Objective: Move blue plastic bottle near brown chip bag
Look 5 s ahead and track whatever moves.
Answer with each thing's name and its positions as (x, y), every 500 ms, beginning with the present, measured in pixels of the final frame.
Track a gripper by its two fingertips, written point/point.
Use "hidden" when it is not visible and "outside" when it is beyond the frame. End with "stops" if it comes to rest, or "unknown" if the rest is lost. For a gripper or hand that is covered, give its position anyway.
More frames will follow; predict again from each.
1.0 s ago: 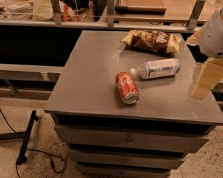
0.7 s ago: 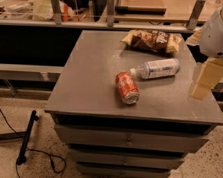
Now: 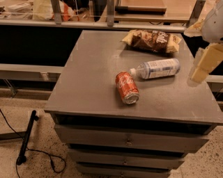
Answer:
clear plastic bottle with blue label: (158, 69) (158, 69) (158, 69) (158, 69) (158, 69) (158, 69) (158, 69) (157, 68) (157, 68) (161, 64) (165, 58)
robot gripper with yellow fingers: (191, 84)/(184, 33) (187, 71)/(183, 30) (186, 67)/(187, 32) (183, 71)/(182, 38) (181, 75)/(177, 44) (179, 78)/(173, 49) (177, 78)/(171, 51) (174, 76)/(171, 55) (170, 74)/(171, 60) (175, 70)/(177, 57) (179, 64)/(182, 53)

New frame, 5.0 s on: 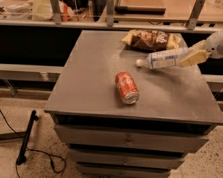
clear plastic bottle with blue label: (165, 58) (168, 57) (170, 56) (168, 56) (167, 55) (166, 55) (168, 55) (169, 56) (169, 57) (171, 58) (171, 58)
robot gripper with yellow fingers: (179, 64)/(182, 53) (178, 64)/(182, 54) (176, 65)/(180, 55) (173, 65)/(178, 55) (170, 65)/(176, 55) (169, 66)/(175, 55) (171, 66)/(177, 55) (170, 68)/(178, 54) (163, 74)/(179, 51) (173, 74)/(191, 55) (194, 74)/(208, 63)

